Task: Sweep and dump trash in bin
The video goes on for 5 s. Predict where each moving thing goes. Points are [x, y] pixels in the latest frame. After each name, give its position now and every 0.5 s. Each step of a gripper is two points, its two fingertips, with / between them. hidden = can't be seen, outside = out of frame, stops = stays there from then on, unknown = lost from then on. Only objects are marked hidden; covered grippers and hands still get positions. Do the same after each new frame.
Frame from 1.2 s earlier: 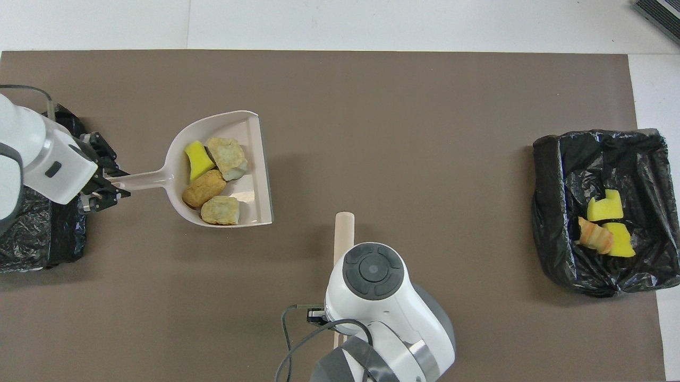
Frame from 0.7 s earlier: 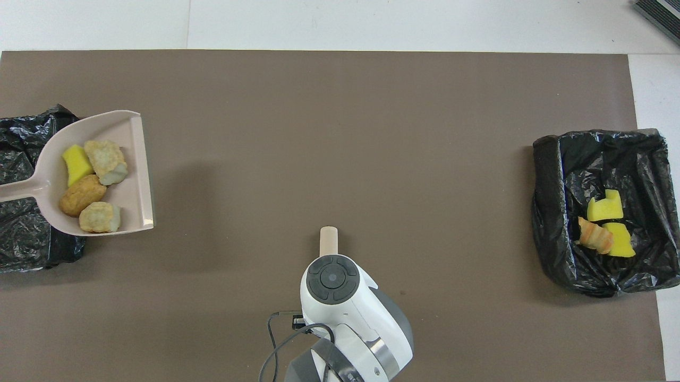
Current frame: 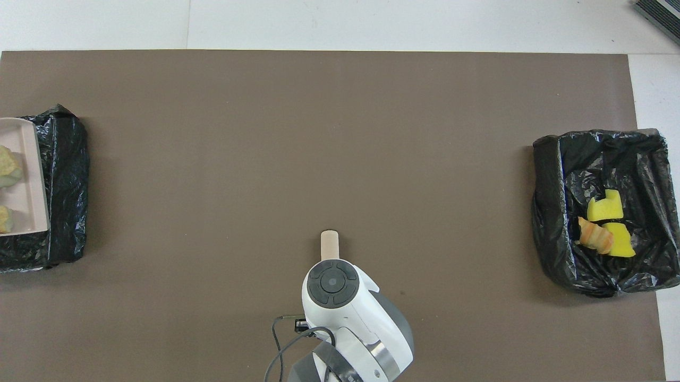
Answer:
beige dustpan: [13, 176] [7, 174] [1, 148] hidden hidden [5, 172] [63, 157] [114, 135] [161, 119] [219, 114] [298, 129]
pale bread piece: [6, 167] [3, 162] [18, 174] [23, 180] [24, 181] [28, 181] [34, 180] [36, 179] hidden hidden [36, 179]
golden brown nugget: hidden hidden [6, 196] [14, 216] [16, 221] [16, 221] [16, 221] [16, 221] [16, 221] hidden [16, 221]
robot's left gripper: outside outside outside outside outside outside outside [31, 181]/[21, 167] [139, 177]/[123, 171] [238, 172]/[223, 172] [318, 185]/[304, 185]
robot's right gripper: [341, 333]/[321, 334] [367, 278]/[326, 277] [437, 204]/[393, 202] [540, 176]/[489, 176] [647, 189]/[586, 187] [652, 194]/[595, 187] [660, 196]/[603, 187] [679, 195]/[622, 189] [675, 194]/[620, 190] [675, 195]/[619, 190] [666, 193]/[611, 190]

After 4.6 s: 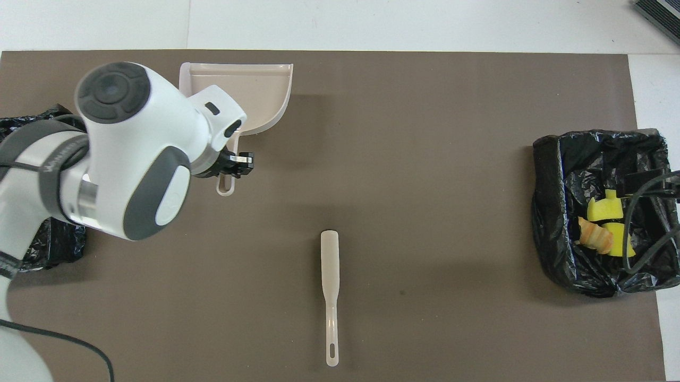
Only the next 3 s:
beige dustpan: [235, 114] [321, 135] [328, 142] stops
robot's left gripper: [267, 174]/[252, 175] [329, 190]/[316, 191] [335, 182]/[306, 185] [274, 144]/[233, 155] [191, 142]/[144, 148] [117, 158]/[65, 154] [81, 185]/[21, 181]

